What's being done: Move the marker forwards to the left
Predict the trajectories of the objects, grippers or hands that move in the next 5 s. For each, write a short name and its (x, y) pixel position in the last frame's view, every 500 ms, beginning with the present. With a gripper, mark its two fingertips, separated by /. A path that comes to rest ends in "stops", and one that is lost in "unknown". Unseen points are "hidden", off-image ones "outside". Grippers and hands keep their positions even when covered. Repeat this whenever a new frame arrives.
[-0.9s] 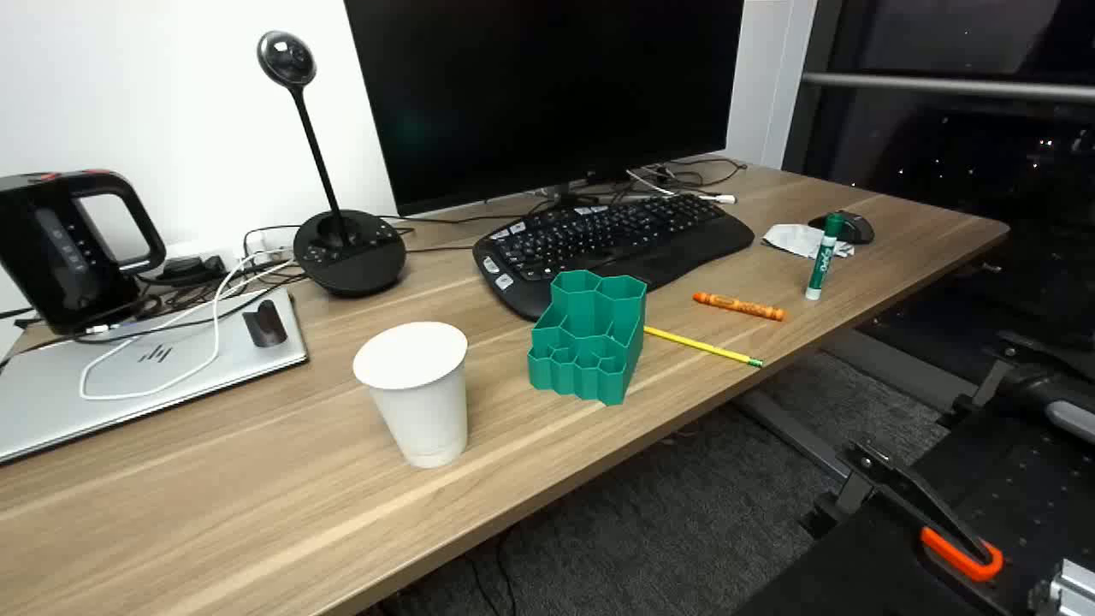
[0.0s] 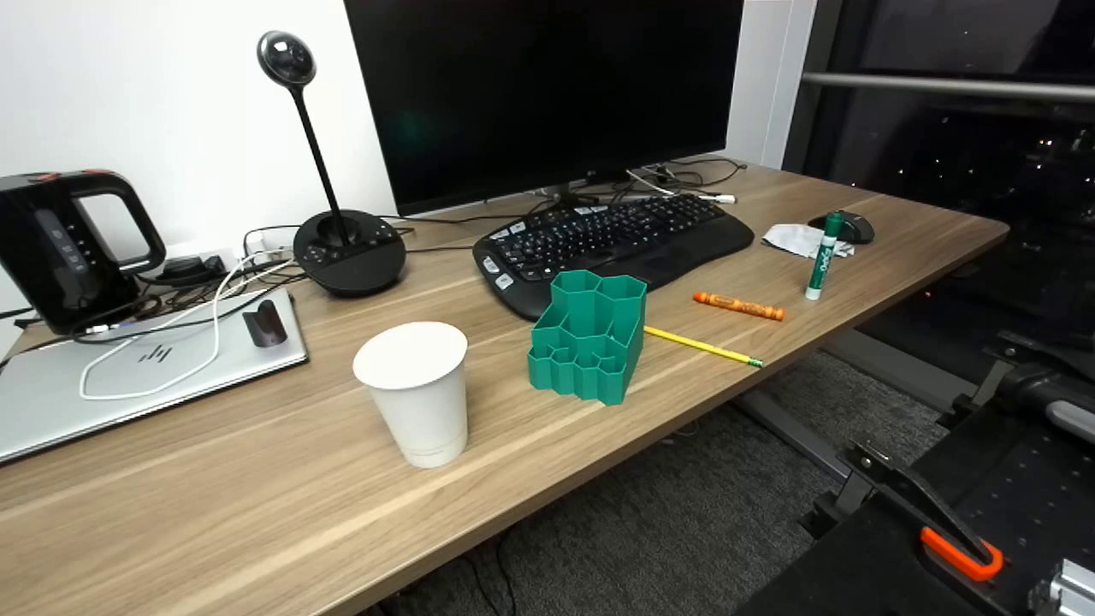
robot gripper: outside outside outside outside outside outside outside outside (830, 222)/(894, 202) (818, 238)/(861, 227) (805, 248)/(828, 244)

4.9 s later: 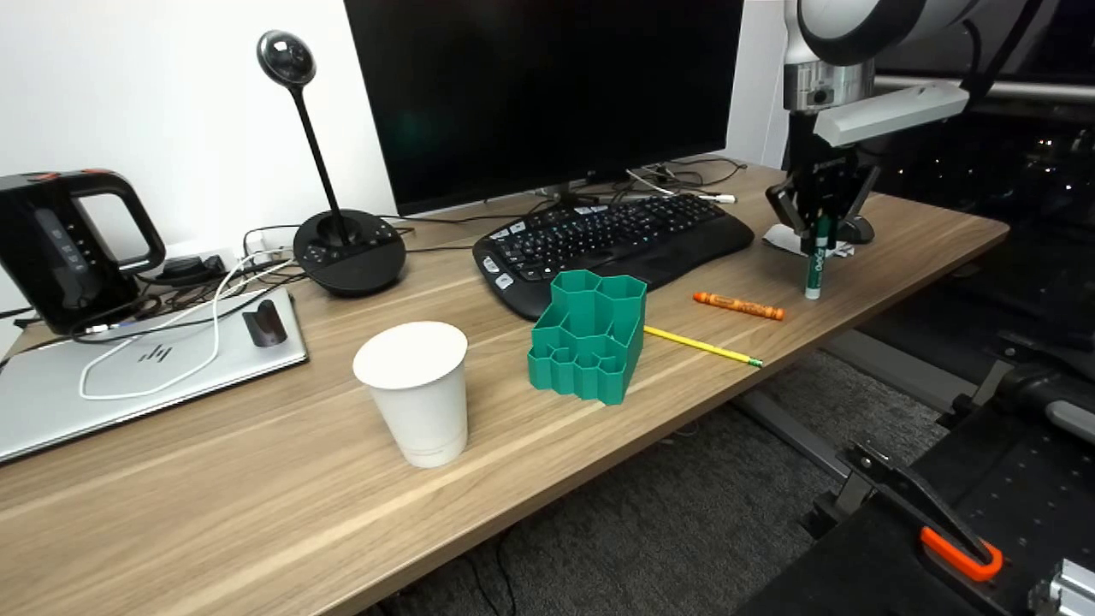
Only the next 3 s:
green dry-erase marker: (818, 257) (794, 228) (755, 225) (711, 248) (707, 246) stops
robot gripper: (808, 252)/(832, 248) (785, 223)/(808, 220) (746, 220)/(768, 218) (701, 243)/(728, 240) (693, 238)/(741, 235) (686, 232)/(754, 230) (681, 229)/(761, 228)

